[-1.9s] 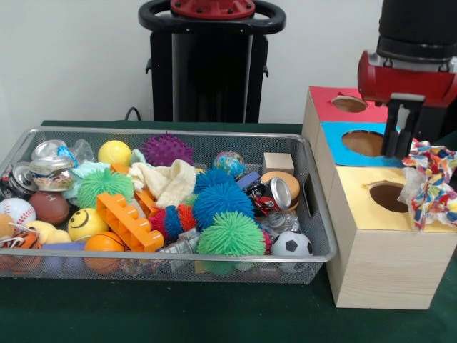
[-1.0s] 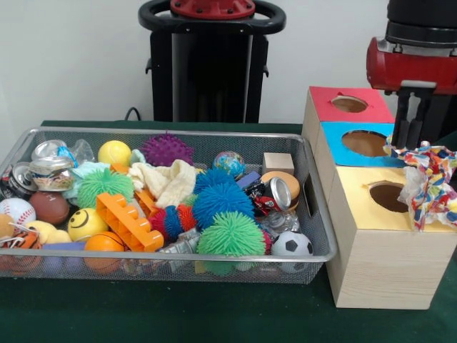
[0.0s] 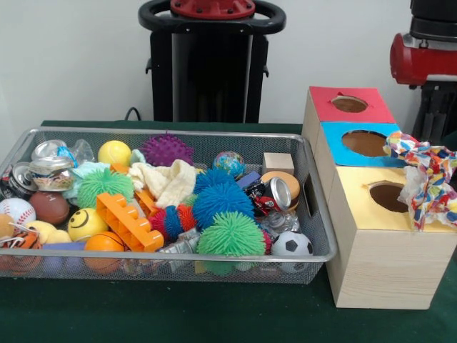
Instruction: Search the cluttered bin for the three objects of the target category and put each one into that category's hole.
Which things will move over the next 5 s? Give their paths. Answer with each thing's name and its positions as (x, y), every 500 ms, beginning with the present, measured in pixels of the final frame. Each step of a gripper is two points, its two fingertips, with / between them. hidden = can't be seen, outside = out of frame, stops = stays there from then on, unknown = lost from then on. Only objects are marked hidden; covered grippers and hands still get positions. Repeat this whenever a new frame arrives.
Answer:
crumpled polka-dot paper: (426, 179) (426, 179) (426, 180) (436, 177) (423, 186) (410, 194) (411, 195) (411, 196) (403, 191) stops
gripper: (422, 141)/(422, 141) (420, 142)/(420, 142) (437, 153)/(437, 153) (441, 167)/(441, 167) (424, 182)/(424, 182) (412, 185)/(412, 185) (417, 183)/(417, 183) (410, 190)/(410, 190) (386, 192)/(386, 192) (364, 188)/(364, 188) (350, 186)/(350, 186)

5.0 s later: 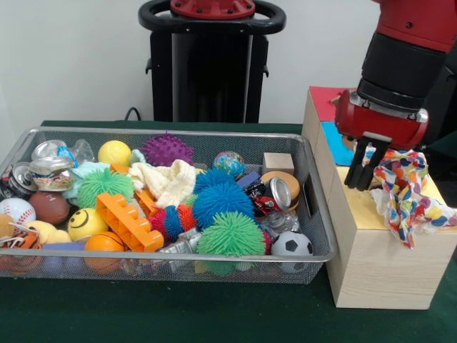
crumpled polka-dot paper: (403, 189) (403, 188) (403, 188) (403, 188) (403, 188) (403, 188) (403, 188) (403, 189) (403, 189) (402, 183) (402, 180)
gripper: (350, 186)/(350, 186) (367, 134)/(367, 134) (393, 81)/(393, 81) (418, 91)/(418, 91) (420, 126)/(420, 126) (403, 163)/(403, 163) (400, 187)/(400, 187) (398, 196)/(398, 196) (398, 196)/(398, 196) (393, 193)/(393, 193) (397, 191)/(397, 191)

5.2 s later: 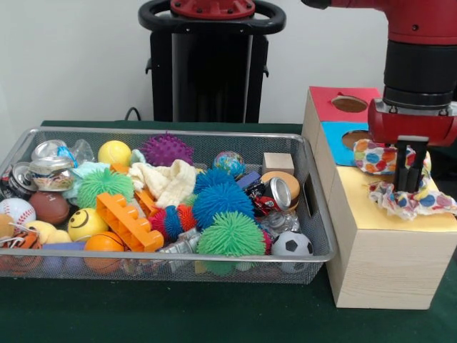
crumpled polka-dot paper: (402, 180) (402, 178) (401, 177) (403, 182) (405, 195) (406, 196) (407, 193) (410, 186) (408, 179) (407, 175) (406, 174)
gripper: (399, 191)/(399, 191) (394, 192)/(394, 192) (384, 191)/(384, 191) (378, 207)/(378, 207) (382, 236)/(382, 236) (382, 237)/(382, 237) (376, 223)/(376, 223) (380, 203)/(380, 203) (386, 187)/(386, 187) (408, 162)/(408, 162) (430, 147)/(430, 147)

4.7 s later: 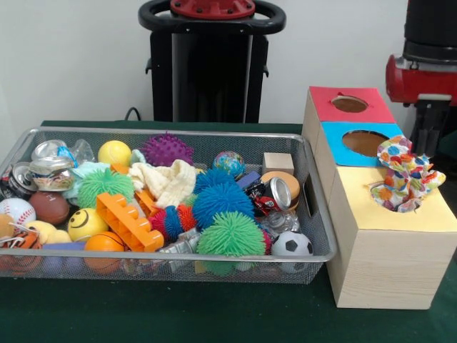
crumpled polka-dot paper: (406, 174) (406, 174) (406, 174) (406, 174) (406, 174) (407, 175) (408, 180) (408, 180) (409, 182) (410, 184) (411, 186)
gripper: (418, 154)/(418, 154) (433, 142)/(433, 142) (421, 133)/(421, 133) (403, 133)/(403, 133) (386, 134)/(386, 134) (371, 146)/(371, 146) (374, 157)/(374, 157) (382, 156)/(382, 156) (393, 159)/(393, 159) (401, 168)/(401, 168) (402, 169)/(402, 169)

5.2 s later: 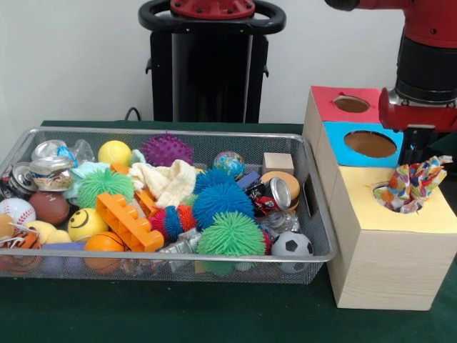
crumpled polka-dot paper: (411, 186) (411, 186) (411, 187) (410, 189) (409, 191) (410, 194) (413, 196) (414, 197) (403, 189) (401, 184) (401, 184)
gripper: (403, 169)/(403, 169) (403, 169)/(403, 169) (404, 170)/(404, 170) (416, 171)/(416, 171) (423, 172)/(423, 172) (415, 189)/(415, 189) (410, 203)/(410, 203) (410, 203)/(410, 203) (393, 181)/(393, 181) (375, 160)/(375, 160) (386, 161)/(386, 161)

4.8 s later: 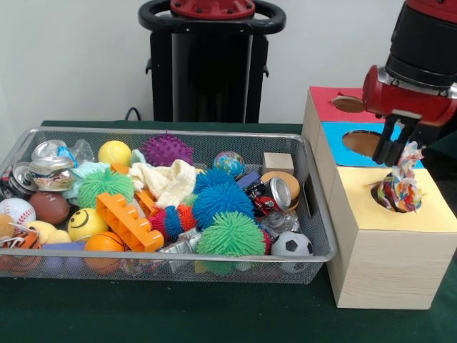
crumpled polka-dot paper: (401, 184) (401, 184) (401, 184) (401, 184) (401, 184) (401, 184) (400, 185) (398, 187) (397, 186) (395, 182) (392, 187)
gripper: (378, 162)/(378, 162) (408, 142)/(408, 142) (444, 117)/(444, 117) (438, 127)/(438, 127) (417, 147)/(417, 147) (412, 172)/(412, 172) (414, 196)/(414, 196) (404, 208)/(404, 208) (402, 202)/(402, 202) (399, 190)/(399, 190) (392, 198)/(392, 198)

